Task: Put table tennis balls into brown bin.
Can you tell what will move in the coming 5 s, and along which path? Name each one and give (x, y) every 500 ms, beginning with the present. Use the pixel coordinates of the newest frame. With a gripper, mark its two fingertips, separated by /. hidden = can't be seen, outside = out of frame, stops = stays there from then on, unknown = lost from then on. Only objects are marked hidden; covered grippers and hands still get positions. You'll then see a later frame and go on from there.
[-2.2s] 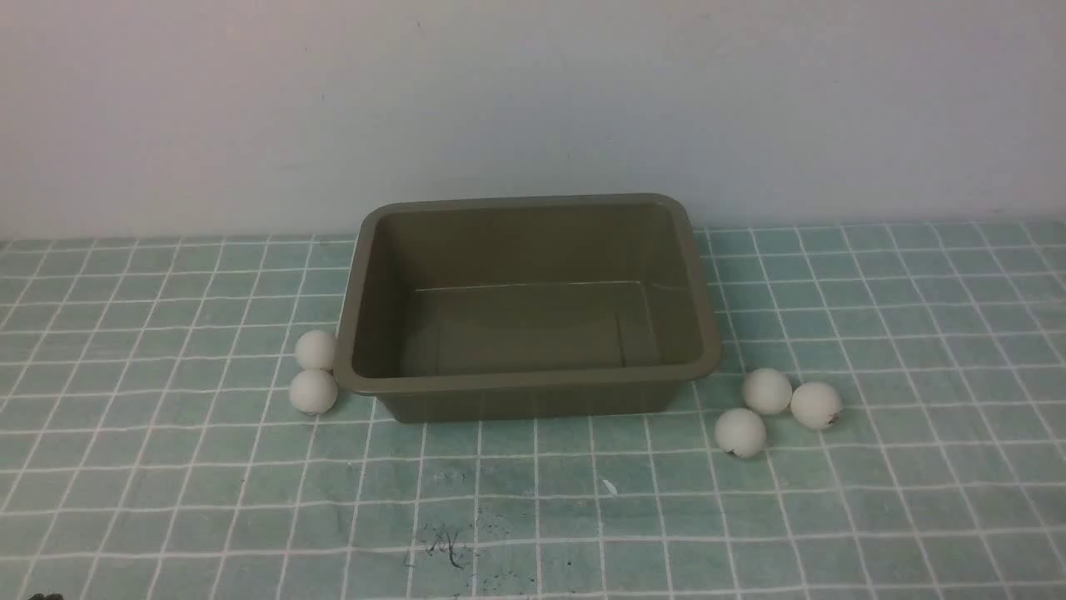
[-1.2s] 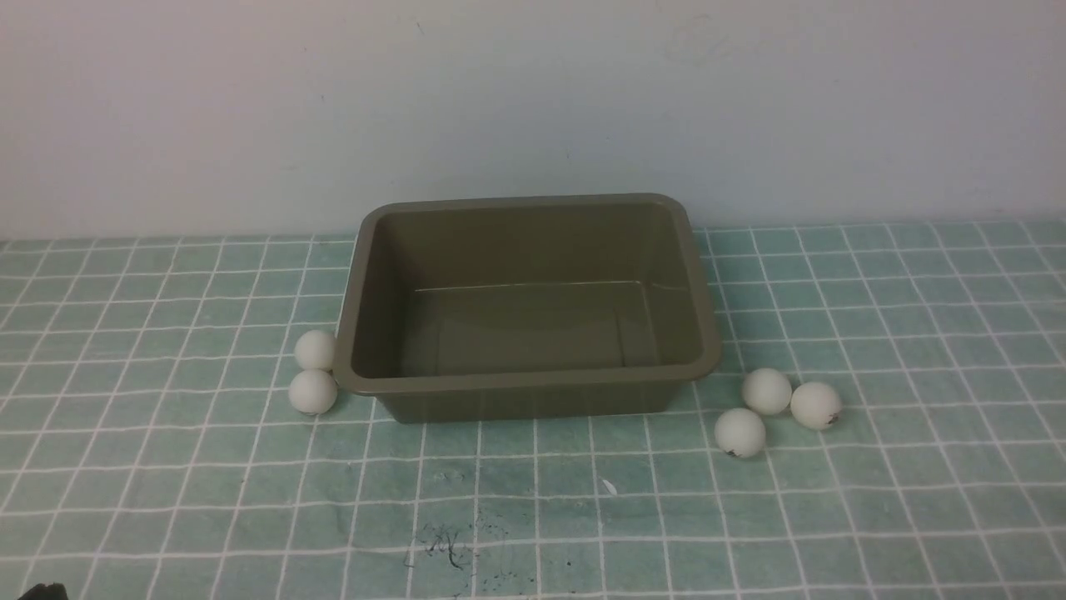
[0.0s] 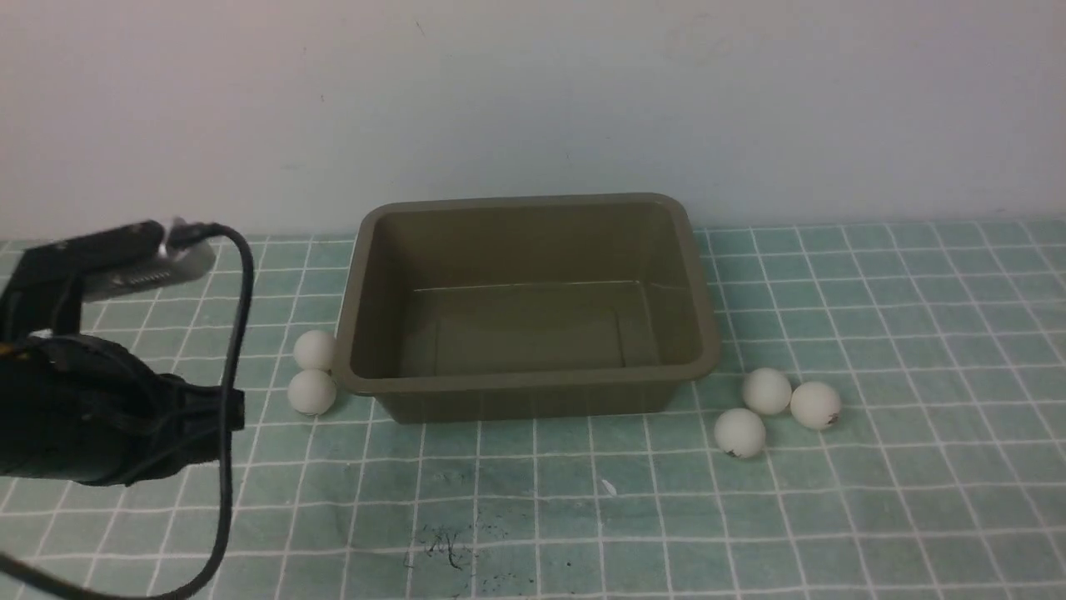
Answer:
brown plastic bin: (528, 307) (528, 307) (528, 307) (528, 307) (528, 307) (528, 307) (528, 307) (539, 307) (553, 307) stops
white table tennis ball: (313, 392) (313, 392) (313, 392) hidden hidden (486, 385) (496, 381) (476, 381) (443, 383) (439, 386) (436, 389)
white table tennis ball: (316, 352) (316, 352) hidden (316, 352) (316, 352) (316, 352) (316, 352) (299, 318) (275, 272) (406, 303) (538, 334)
white table tennis ball: (815, 405) (815, 405) (815, 405) (815, 405) (815, 405) (815, 405) hidden hidden (458, 323) (454, 334) (450, 345)
white table tennis ball: (766, 392) (766, 392) (766, 392) (766, 392) (766, 392) (766, 392) (766, 392) (768, 392) (770, 392) (780, 324) (790, 256)
robot's left gripper: (222, 437)/(222, 437) (263, 368)/(271, 368) (273, 386)/(328, 385) (271, 379)/(309, 381) (380, 282)/(418, 289) (290, 252)/(331, 258) (229, 290)/(242, 291) (301, 345)/(354, 351) (272, 285)/(310, 292) (436, 260)/(489, 268) (306, 110)/(312, 111)
robot's right gripper: outside outside outside outside (980, 393)/(989, 394) (808, 389)/(868, 386) (827, 410)/(870, 405) (665, 233)/(715, 228) (875, 193)/(929, 176) (792, 361)/(850, 365) (774, 384)/(814, 387)

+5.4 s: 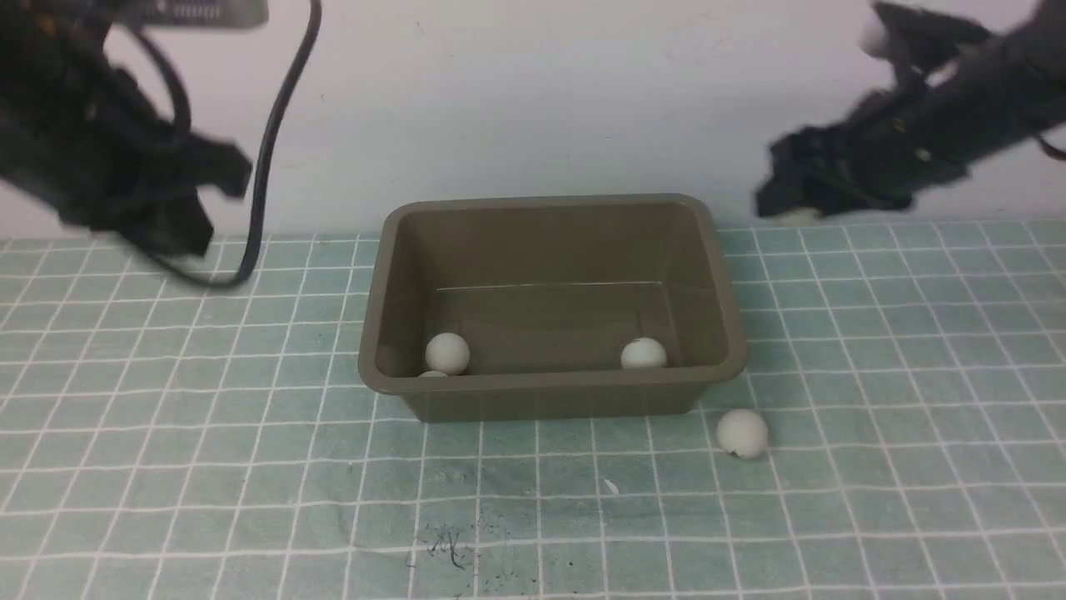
white table tennis ball: (433, 392) (433, 392) (433, 392) (433, 392) (437, 392) (445, 392) (464, 390) (475, 389) stops
white table tennis ball: (643, 358) (650, 327) (656, 297) (659, 311) (656, 309) (651, 297) (652, 282) stops
white table tennis ball: (798, 202) (639, 261) (480, 320) (452, 324) stops
white table tennis ball: (741, 433) (741, 433) (741, 433) hidden hidden (511, 380) (520, 379) stops
robot's left gripper: (199, 249)/(199, 249) (178, 409)/(178, 409) (168, 407)/(168, 407) (149, 412)/(149, 412) (148, 418)/(148, 418) (160, 419)/(160, 419) (172, 390)/(172, 390) (84, 432)/(84, 432) outside outside outside
robot's right gripper: (749, 201)/(791, 203) (787, 202)/(852, 186) (759, 408)/(816, 399) (732, 440)/(772, 431) (683, 217)/(729, 215) (926, 105)/(938, 102) outside outside stops

